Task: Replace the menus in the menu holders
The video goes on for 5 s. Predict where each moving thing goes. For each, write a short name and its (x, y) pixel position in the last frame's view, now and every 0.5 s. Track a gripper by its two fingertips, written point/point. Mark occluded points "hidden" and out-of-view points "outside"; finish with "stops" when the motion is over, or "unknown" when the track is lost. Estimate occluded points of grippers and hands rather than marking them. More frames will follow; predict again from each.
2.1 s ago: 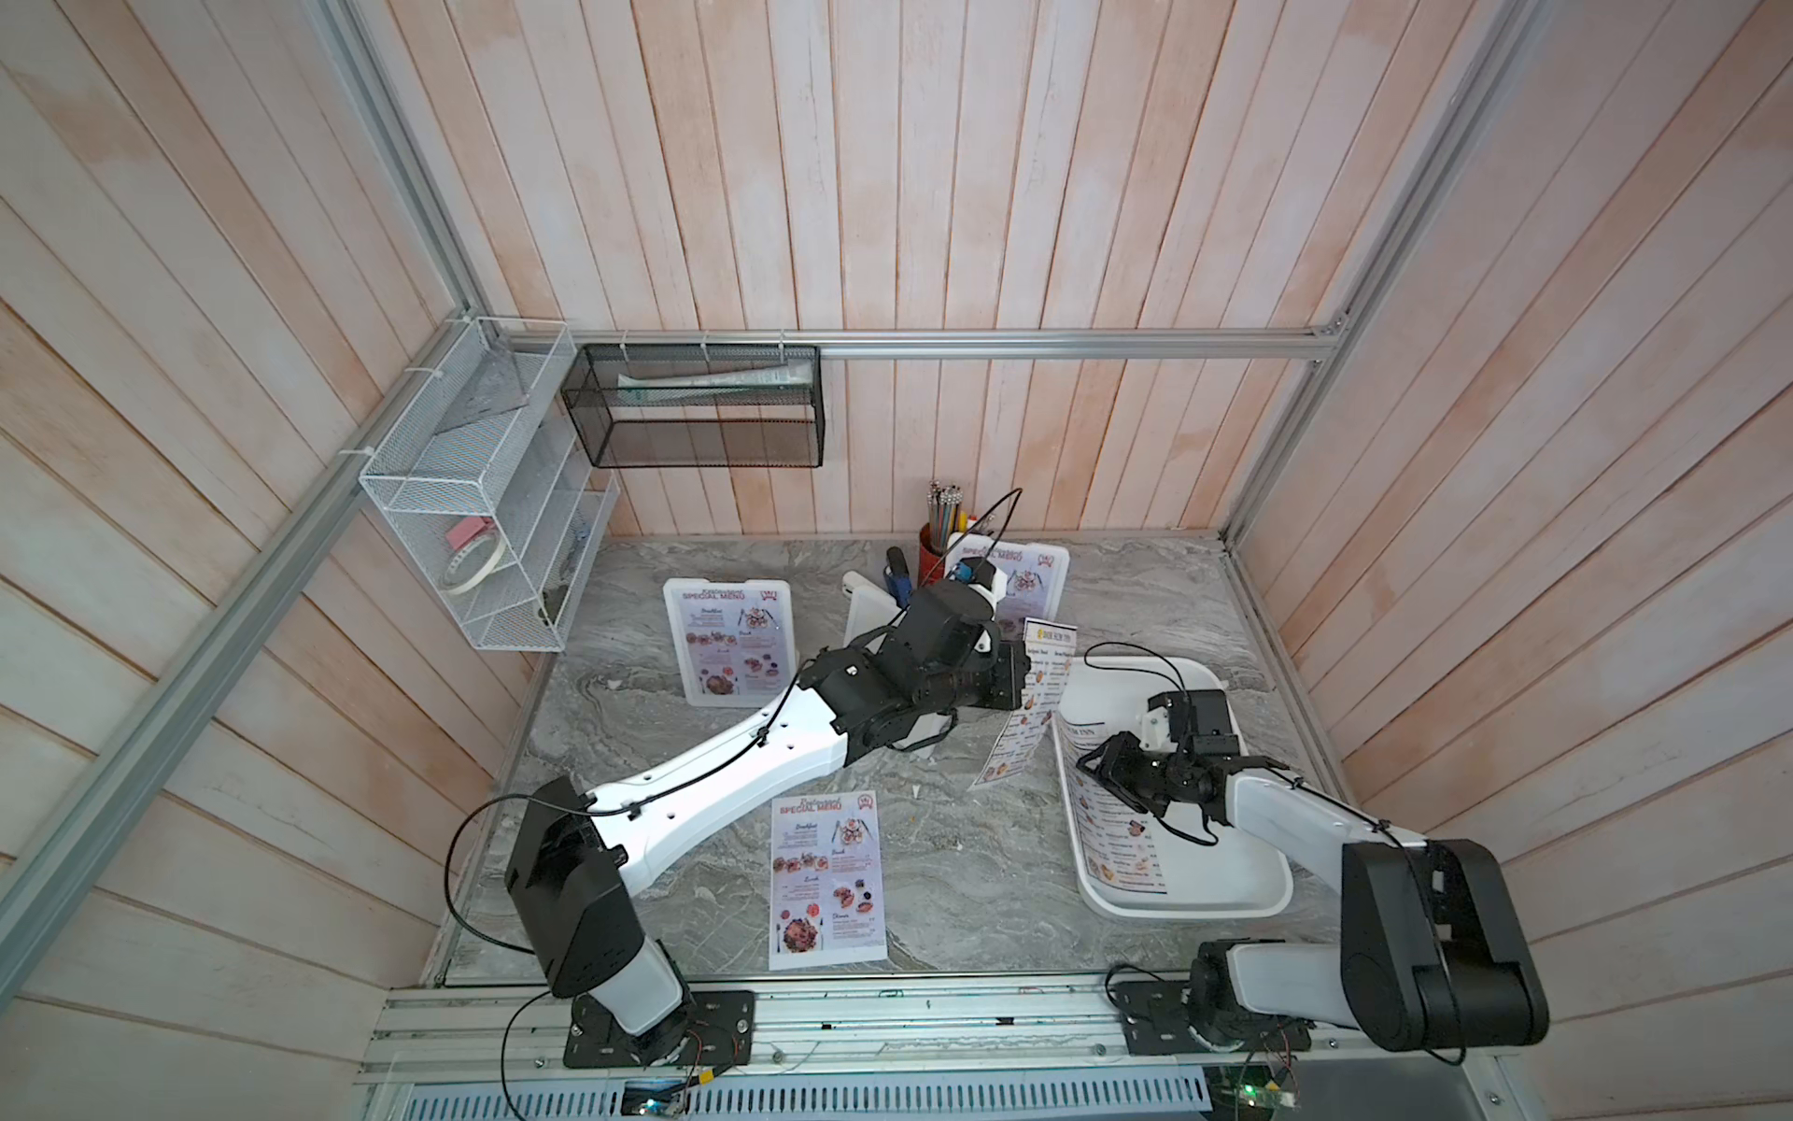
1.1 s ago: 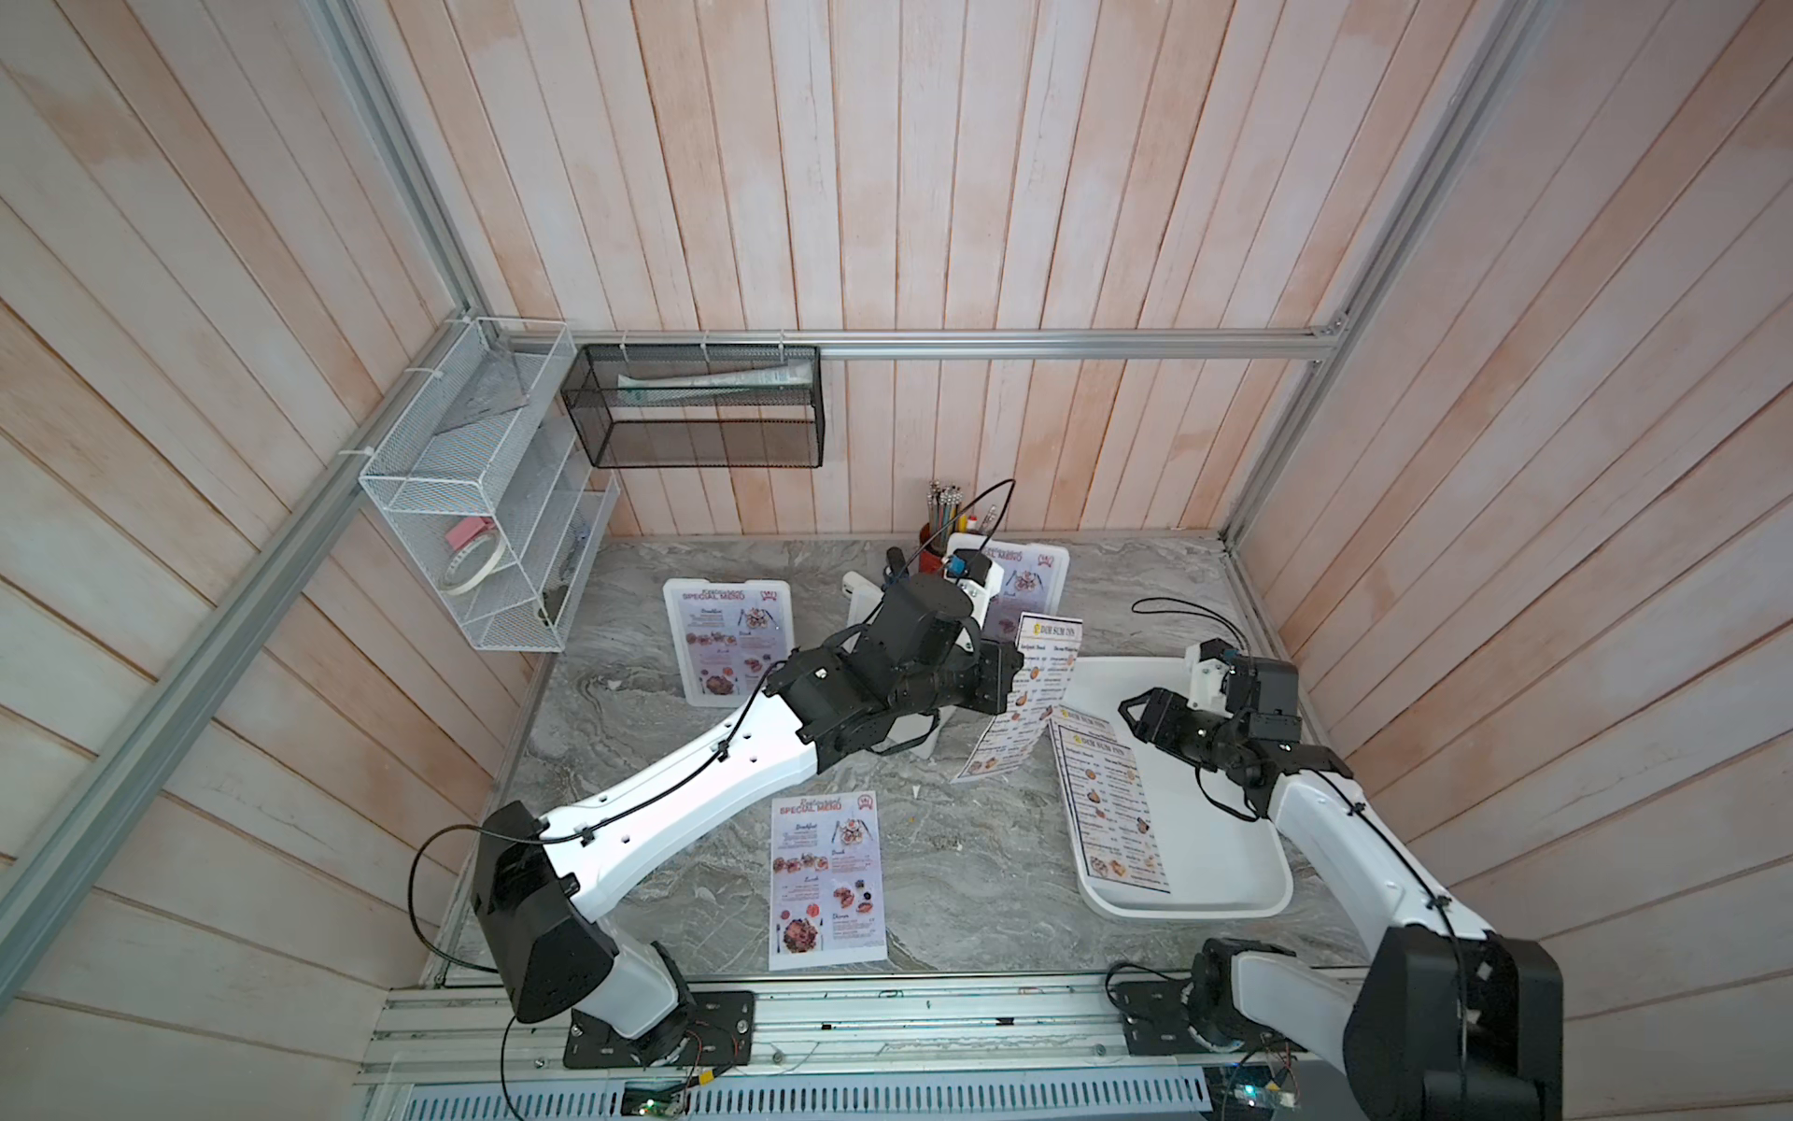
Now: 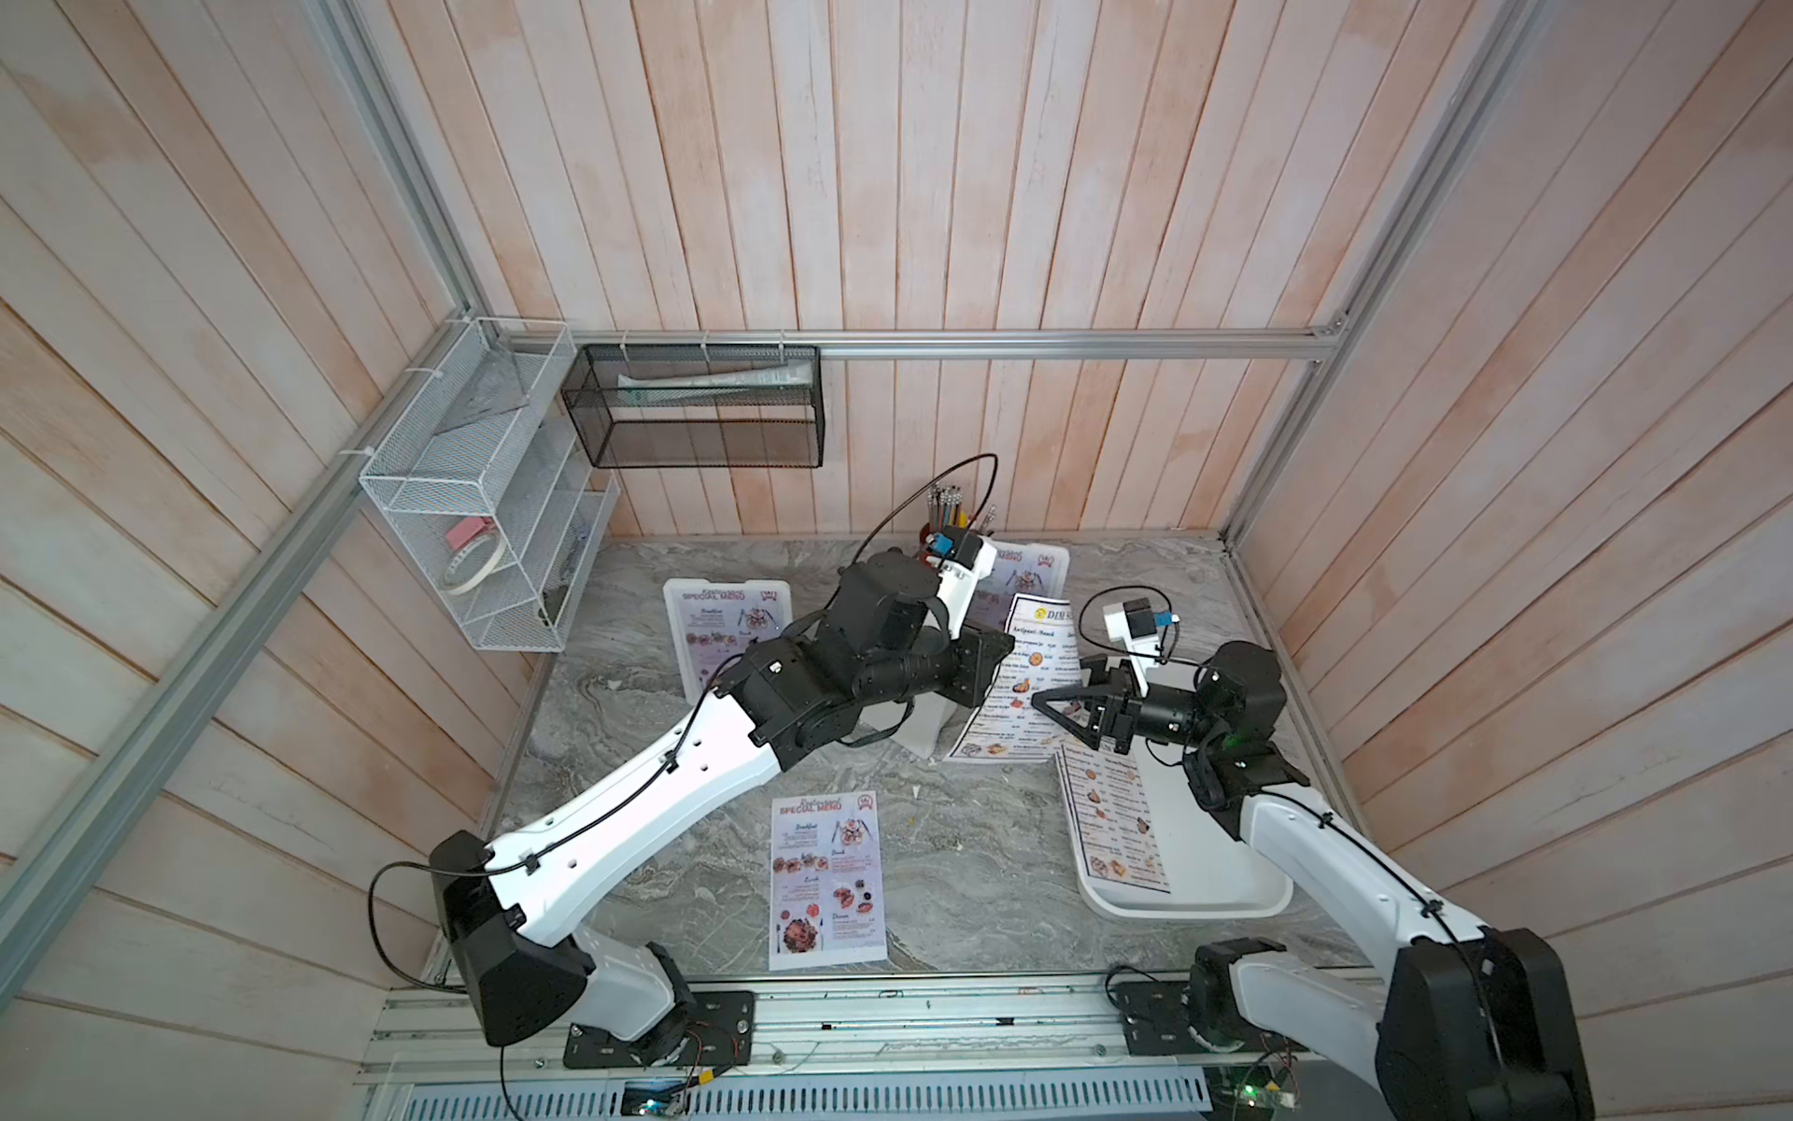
dim sum menu sheet: (1020, 681) (1025, 689) (1027, 681) (1030, 690) (1029, 701) (1033, 683) (1039, 618) (1024, 588) (1018, 571) stops
robot's left gripper: (1012, 643)/(1012, 643) (1004, 639)/(1004, 639) (1008, 640)/(1008, 640) (1002, 637)/(1002, 637) (997, 650)/(997, 650) (976, 638)/(990, 643) (840, 655)/(876, 651) (842, 654)/(868, 650) (839, 638)/(866, 634) (834, 629)/(865, 626) (823, 693)/(853, 690)
robot's right gripper: (1034, 698)/(1036, 675) (1043, 702)/(1044, 680) (1042, 694)/(1042, 676) (1051, 693)/(1051, 677) (1050, 701)/(1049, 692) (1049, 679)/(1049, 679) (1039, 612)/(1039, 612) (1027, 587)/(1027, 587) (1023, 565)/(1023, 565) stops

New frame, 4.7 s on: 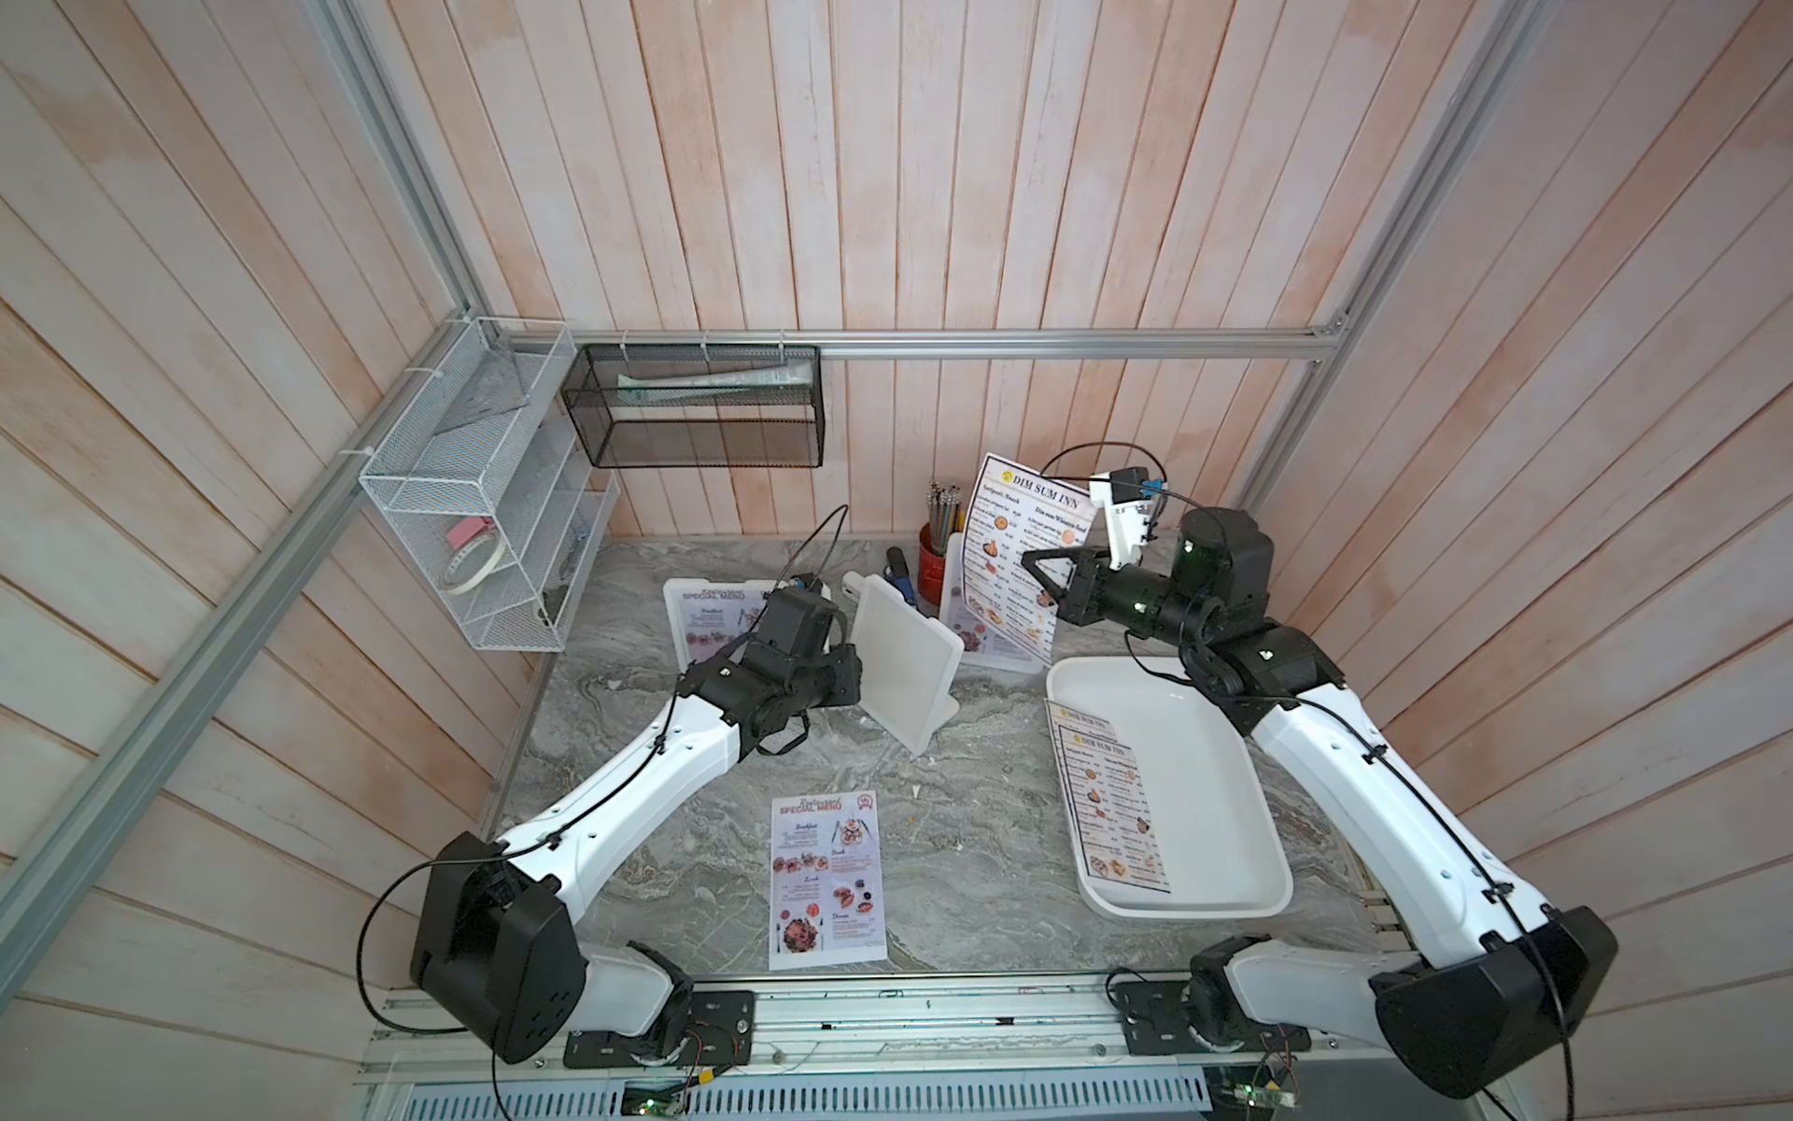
dim sum menu sheet: (1023, 560) (1013, 569) (1010, 568) (1010, 568) (1009, 569) (1010, 568) (1010, 569) (1004, 575) (988, 572) (962, 562) (933, 555)
robot's right gripper: (1025, 557)/(1025, 557) (1012, 565)/(1013, 565) (1015, 563)/(1015, 563) (1015, 560)/(1015, 560) (1013, 564)/(1013, 564) (1013, 561)/(1013, 561) (1015, 558)/(1015, 558) (1011, 565)/(1011, 565) (998, 563)/(998, 563) (967, 548)/(967, 548) (934, 548)/(935, 547)

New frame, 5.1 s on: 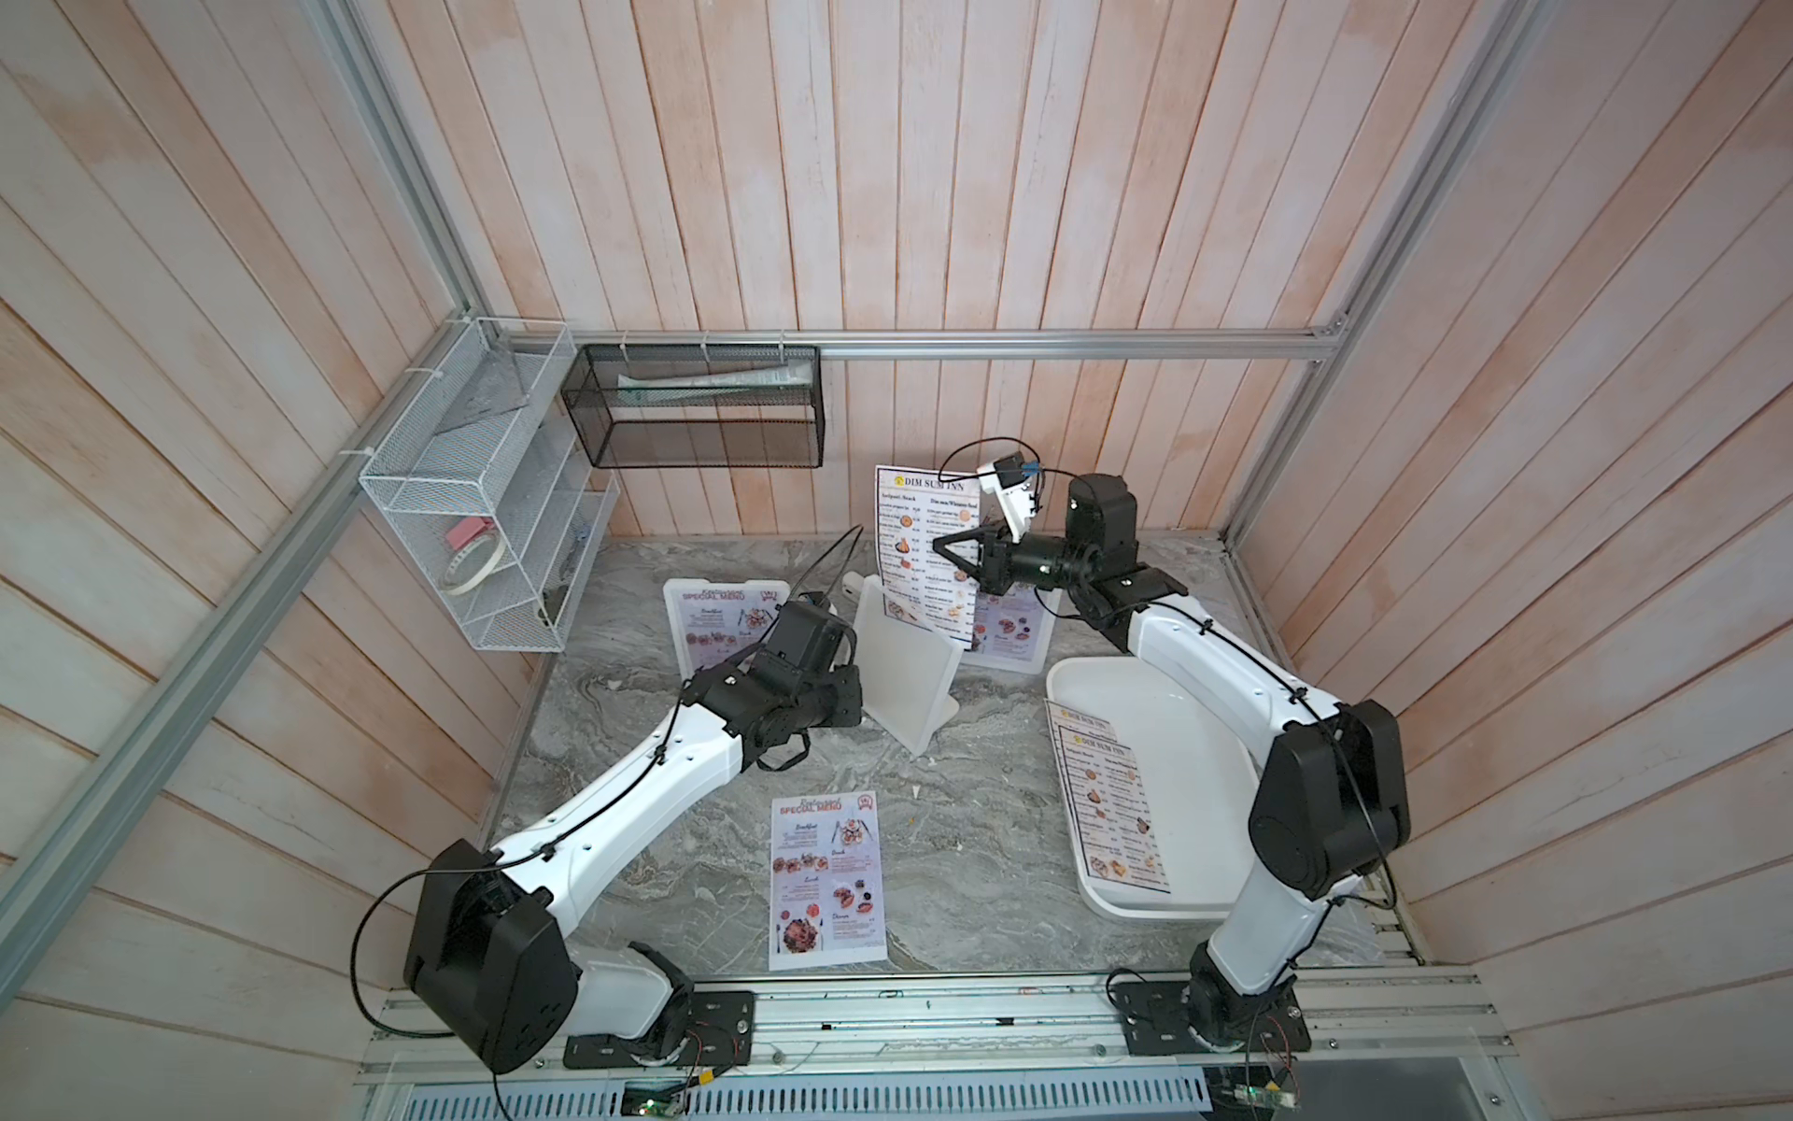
dim sum menu sheet: (927, 555) (916, 546) (916, 560) (918, 570) (910, 574) (912, 581) (913, 593) (914, 602) (915, 615) (916, 628) (910, 646)
robot's left gripper: (830, 692)/(860, 691) (826, 692)/(856, 691) (823, 689)/(853, 688) (823, 687)/(853, 686) (823, 689)/(853, 688) (823, 689)/(853, 688) (823, 689)/(853, 688) (823, 689)/(853, 687) (817, 687)/(856, 684) (839, 636)/(891, 633) (846, 628)/(899, 624)
robot's right gripper: (933, 543)/(934, 543) (921, 537)/(922, 537) (919, 543)/(919, 542) (918, 564)/(922, 559) (928, 567)/(931, 564) (937, 579)/(939, 578) (934, 596)/(937, 594) (941, 603)/(948, 596) (944, 591)/(948, 587) (950, 621)/(959, 614) (973, 542)/(988, 538)

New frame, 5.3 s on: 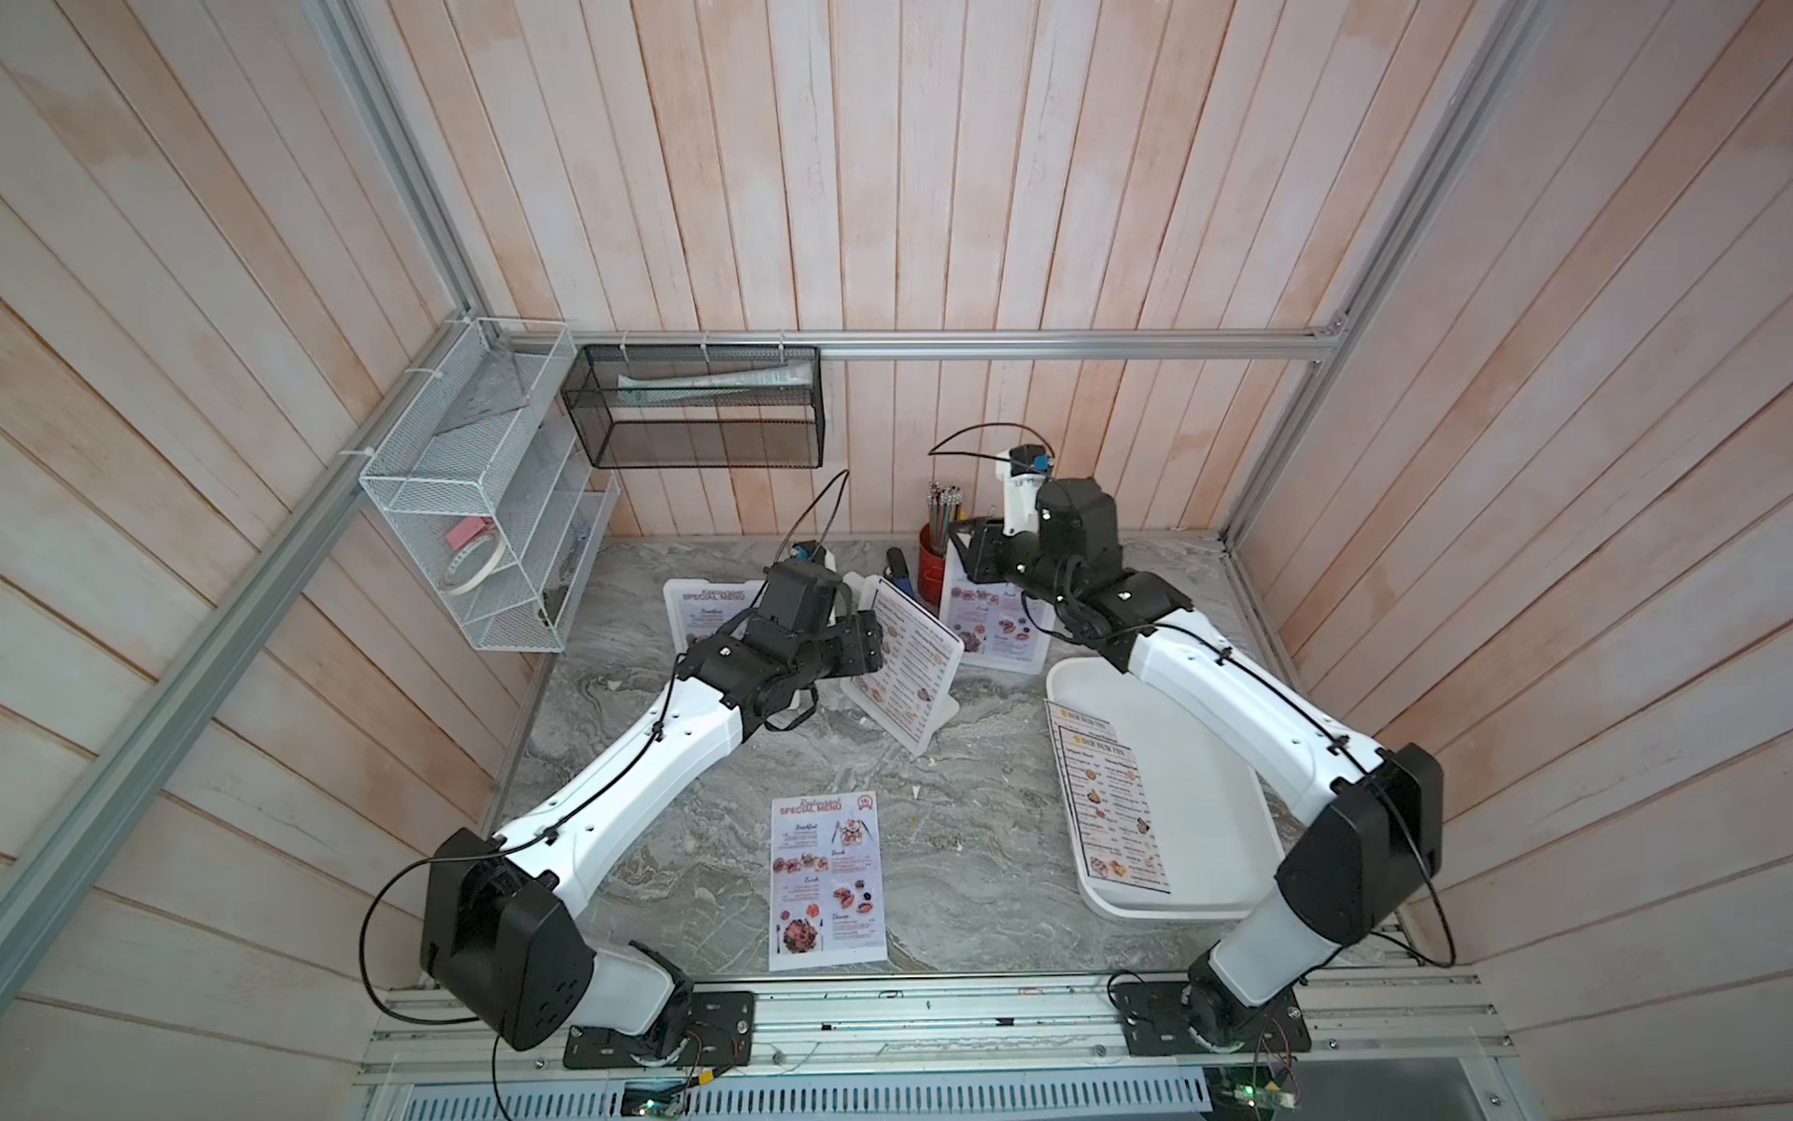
menu holder with pink menu: (731, 642) (731, 642) (731, 642) (731, 642) (731, 642) (731, 642) (731, 642) (729, 648) (742, 658) (759, 668) (775, 677)
robot's left gripper: (827, 638)/(880, 632) (797, 661)/(850, 651) (822, 686)/(872, 683) (755, 697)/(808, 683) (668, 754)/(715, 719) (665, 761)/(710, 723) (661, 769)/(709, 732) (654, 771)/(704, 735) (654, 770)/(704, 734) (661, 766)/(710, 730) (693, 754)/(742, 723)
robot's right gripper: (948, 527)/(965, 527) (914, 566)/(933, 565) (989, 578)/(1019, 580) (989, 639)/(1016, 636) (845, 619)/(875, 604) (790, 630)/(822, 617) (761, 625)/(789, 613) (759, 642)/(776, 633) (759, 628)/(767, 624) (790, 638)/(796, 635) (809, 659)/(817, 655)

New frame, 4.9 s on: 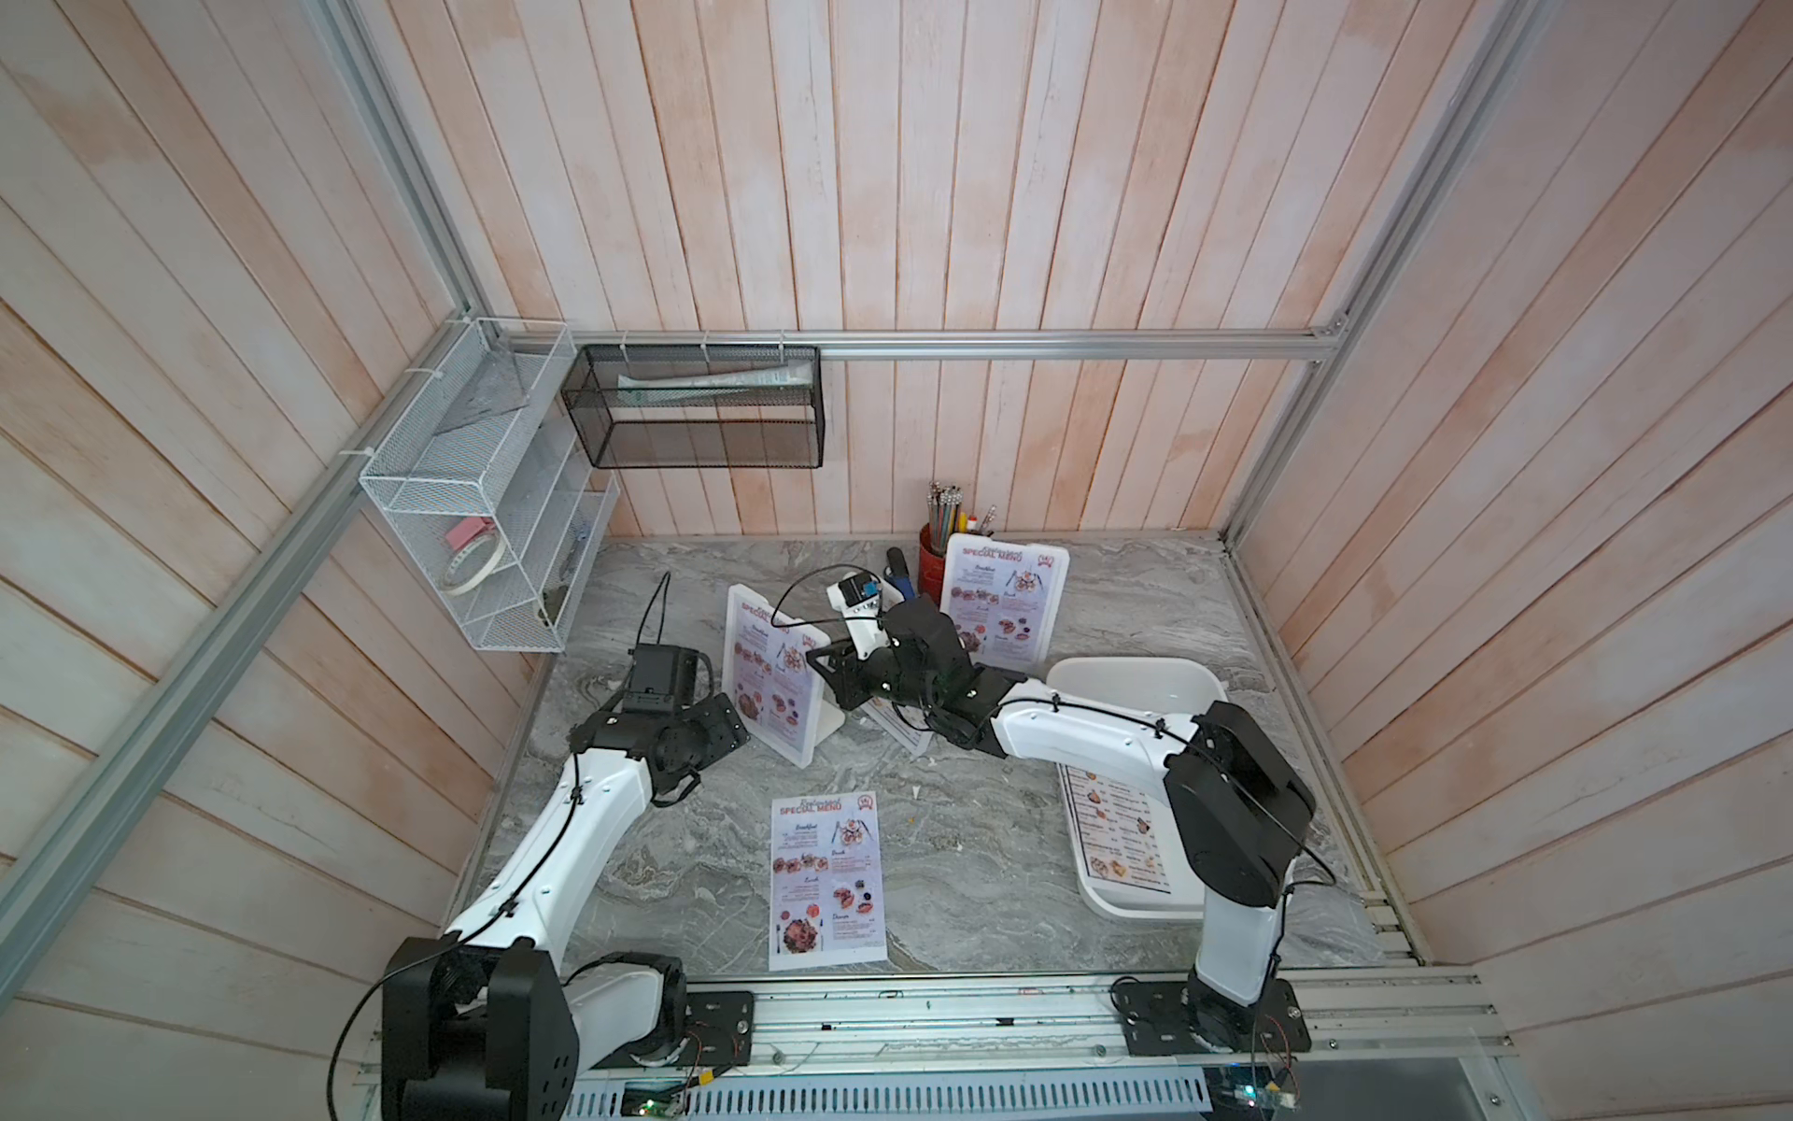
dim sum menu sheet: (902, 667) (902, 667) (902, 667) (902, 667) (899, 667) (899, 667) (899, 667) (894, 647) (874, 625) (866, 622) (849, 622)
white menu holder: (902, 664) (902, 664) (902, 664) (902, 664) (899, 664) (899, 664) (899, 664) (894, 647) (874, 625) (866, 622) (849, 622)
robot's left gripper: (687, 758)/(737, 727) (703, 734)/(749, 706) (702, 697)/(747, 671) (693, 710)/(740, 683) stops
robot's right gripper: (807, 655)/(814, 652) (806, 657)/(825, 645) (776, 587)/(794, 576) (801, 623)/(817, 613) (912, 678)/(928, 672) (952, 684)/(970, 682) (943, 674)/(960, 671) (927, 658)/(937, 656) (894, 633)/(903, 629) (872, 623)/(880, 620) (858, 616)/(864, 611)

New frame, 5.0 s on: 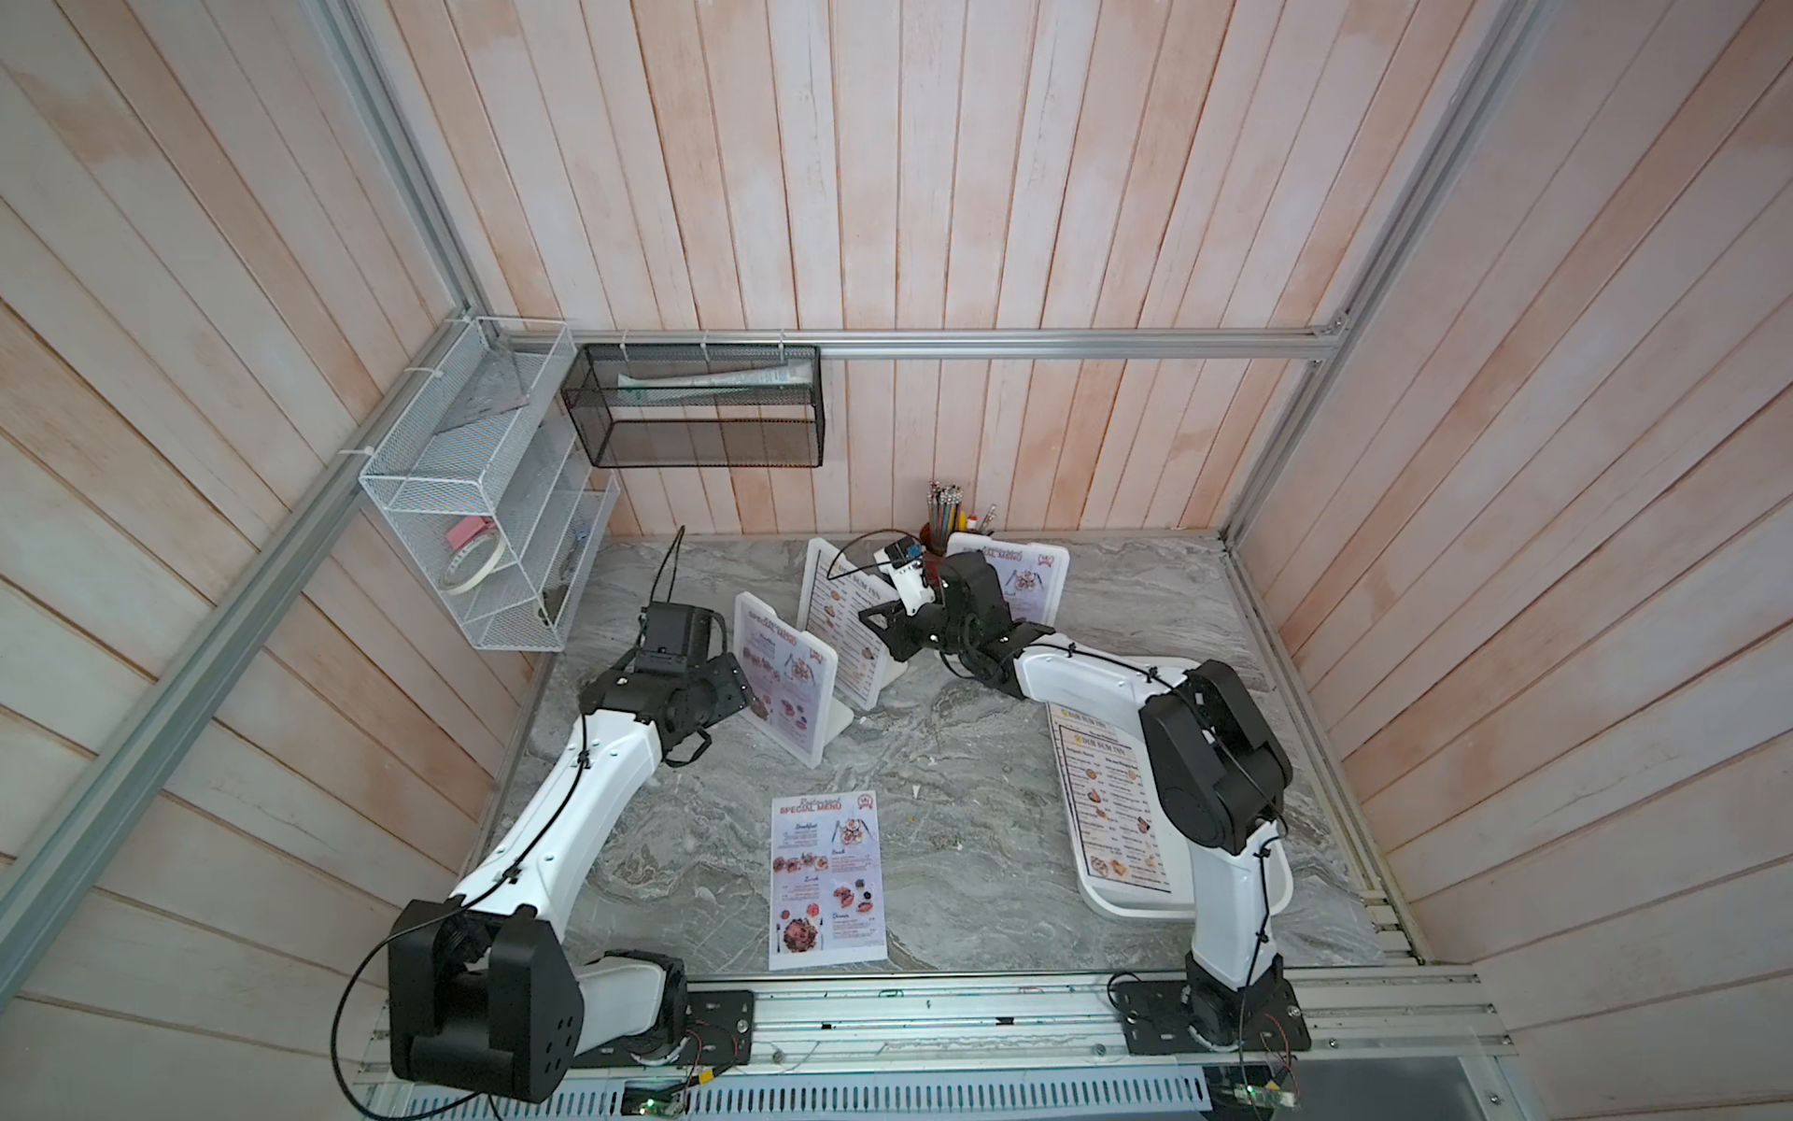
robot's right gripper: (858, 616)/(864, 611) (839, 608)/(855, 596) (865, 618)/(893, 600) (893, 614)/(925, 599) (902, 604)/(935, 591) (882, 623)/(912, 604) (811, 566)/(823, 557) (783, 604)/(797, 593) (776, 616)/(789, 608) (774, 621)/(786, 614) (778, 627)/(782, 625)

